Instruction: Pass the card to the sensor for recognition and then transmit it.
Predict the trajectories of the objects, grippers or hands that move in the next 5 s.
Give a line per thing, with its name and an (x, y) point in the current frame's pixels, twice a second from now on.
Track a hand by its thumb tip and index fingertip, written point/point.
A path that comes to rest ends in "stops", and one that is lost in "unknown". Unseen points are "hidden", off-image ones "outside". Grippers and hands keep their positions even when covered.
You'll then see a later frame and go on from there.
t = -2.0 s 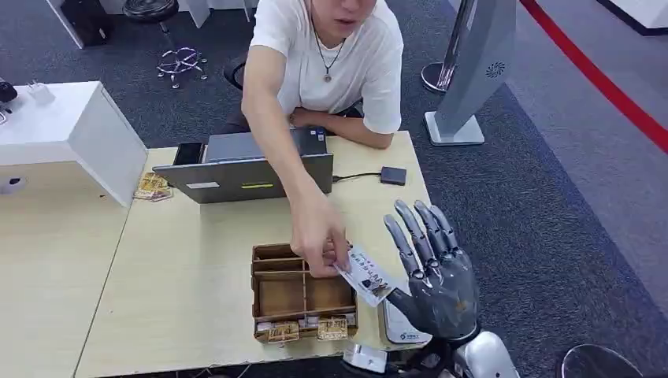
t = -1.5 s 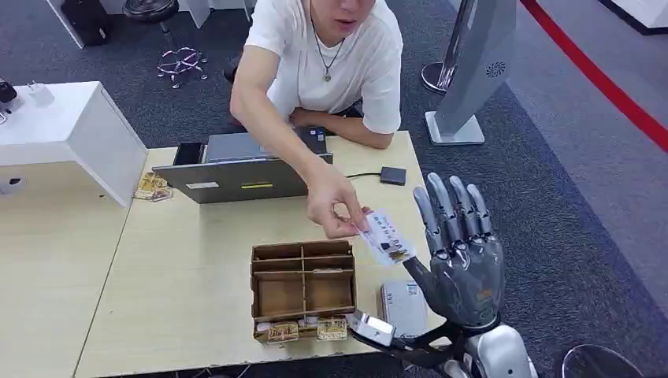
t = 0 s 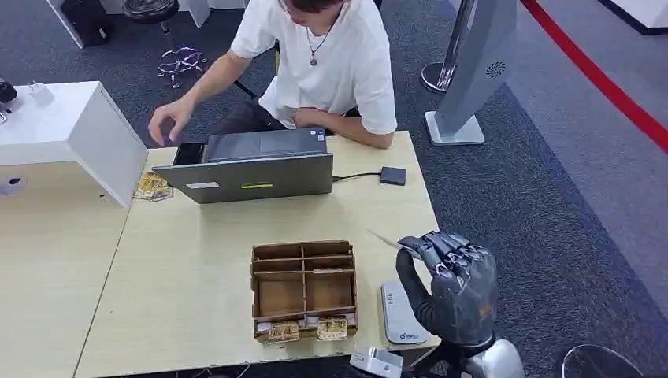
white printed ID card: (395, 243) (419, 260) (411, 286) (408, 303) (410, 308) (412, 313) (412, 315) (412, 315) (412, 315) (412, 314) (420, 311)
grey robot hand: (403, 252)/(401, 242) (423, 266)/(430, 254) (419, 289)/(439, 277) (413, 303)/(433, 289) (416, 309)/(433, 294) (419, 315)/(433, 300) (420, 317)/(433, 301) (420, 317)/(432, 301) (420, 317)/(432, 300) (420, 317)/(431, 299) (425, 313)/(439, 297)
human hand on the left: (172, 139)/(161, 144) (199, 160)/(169, 164) (188, 146)/(168, 160) (176, 144)/(166, 156) (182, 145)/(166, 156) (188, 145)/(165, 156) (189, 145)/(166, 156) (187, 144)/(167, 156) (189, 145)/(167, 155) (190, 142)/(168, 153) (184, 141)/(168, 153)

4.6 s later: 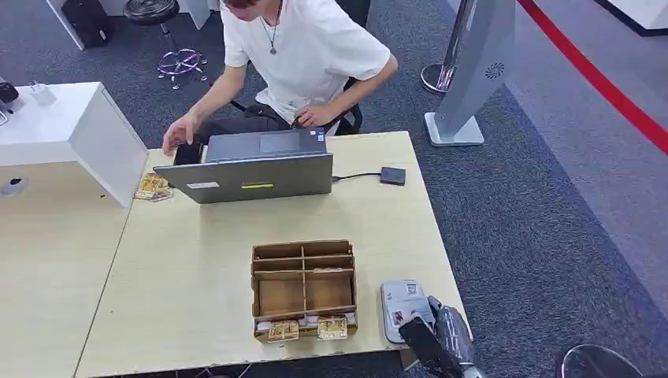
white printed ID card: (412, 314) (422, 310) (436, 300) (452, 285) (450, 261) (436, 230) (421, 206) (413, 204) (374, 140) (311, 111) (257, 102)
grey robot hand: (420, 316)/(431, 299) (426, 312)/(441, 297) (438, 302)/(454, 290) (453, 289)/(470, 278) (456, 266)/(471, 256) (450, 237)/(464, 227) (434, 212)/(438, 202) (418, 216)/(423, 201) (405, 236)/(422, 185) (377, 270)/(396, 203) (349, 302)/(364, 228)
human hand on the left: (190, 142)/(168, 152) (182, 141)/(168, 153) (179, 142)/(167, 152) (178, 146)/(165, 150) (191, 143)/(176, 146) (212, 137)/(196, 141) (225, 133)/(207, 139) (224, 133)/(205, 141) (223, 133)/(205, 140) (204, 137)/(188, 143) (183, 142)/(172, 145)
human hand on the right: (301, 110)/(297, 121) (304, 109)/(299, 121) (305, 108)/(299, 121) (306, 108)/(298, 121) (343, 132)/(331, 150) (406, 173)/(386, 198) (435, 196)/(415, 219) (421, 197)/(409, 209) (378, 134)/(361, 143) (313, 110)/(300, 120) (259, 103)/(250, 115)

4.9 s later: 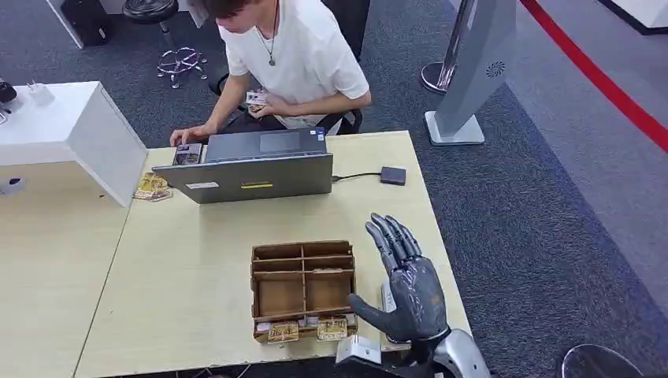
white printed ID card: (258, 99) (256, 110) (257, 116) (251, 114) (248, 114) (253, 118) (251, 115) (250, 113) (250, 115) (254, 122) (249, 120)
grey robot hand: (352, 299)/(368, 224) (341, 311)/(345, 237) (331, 312)/(325, 242) (329, 307)/(318, 241) (330, 302)/(316, 238) (332, 297)/(318, 237) (330, 294)/(318, 241) (328, 290)/(318, 245) (326, 288)/(319, 250) (326, 286)/(319, 255) (326, 285)/(321, 258)
human hand on the left: (185, 142)/(172, 145) (182, 141)/(171, 145) (185, 140)/(172, 145) (181, 139)/(170, 146) (179, 140)/(170, 147) (181, 139)/(171, 147) (178, 142)/(168, 150) (175, 145)/(166, 153) (177, 147)/(166, 154) (185, 146)/(167, 151) (177, 158)/(164, 154)
human hand on the right: (259, 101)/(252, 113) (261, 108)/(248, 120) (263, 113)/(250, 124) (257, 108)/(243, 120) (254, 106)/(240, 119) (258, 110)/(246, 123) (257, 109)/(244, 122) (255, 109)/(242, 121) (255, 110)/(243, 122) (257, 114)/(248, 127) (253, 112)/(243, 126)

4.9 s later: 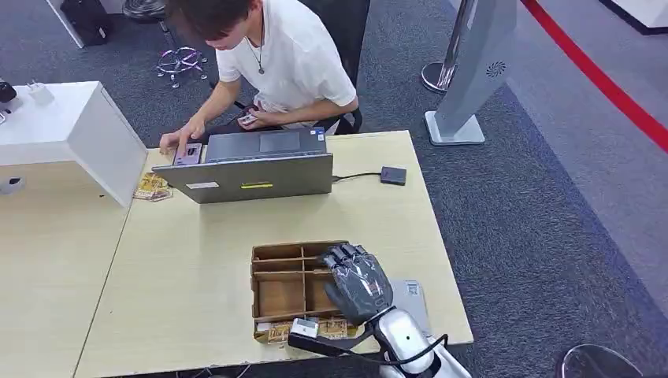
white printed ID card: (248, 120) (249, 121) (255, 123) (253, 121) (251, 119) hidden hidden hidden (350, 155) (355, 116) hidden
small yellow card: (328, 271) (328, 271) (328, 271) (326, 269) (325, 266) (328, 247) (332, 223) (337, 202) (344, 165) (349, 120) hidden
grey robot hand: (326, 285)/(320, 258) (327, 284)/(322, 259) (328, 278)/(325, 260) (327, 275)/(325, 260) (327, 272)/(325, 259) (330, 253)/(329, 241) (333, 230)/(334, 218) (338, 211)/(340, 198) (347, 212)/(351, 177) (353, 224)/(372, 157) (355, 232)/(391, 161)
human hand on the left: (179, 158)/(165, 154) (168, 159)/(159, 158) (172, 155)/(165, 159) (175, 147)/(166, 152) (178, 140)/(168, 145) (180, 138)/(170, 144) (182, 137)/(173, 143) (184, 137)/(176, 143) (186, 137)/(177, 142) (178, 141)/(170, 147) (170, 147)/(163, 154)
human hand on the right: (253, 112)/(242, 125) (254, 113)/(244, 126) (258, 119)/(249, 128) (257, 118)/(248, 129) (256, 117)/(248, 129) (278, 137)/(277, 151) (306, 161)/(314, 177) (331, 176)/(341, 195) (344, 144)/(334, 153) (310, 109)/(302, 110) (246, 101)/(253, 113)

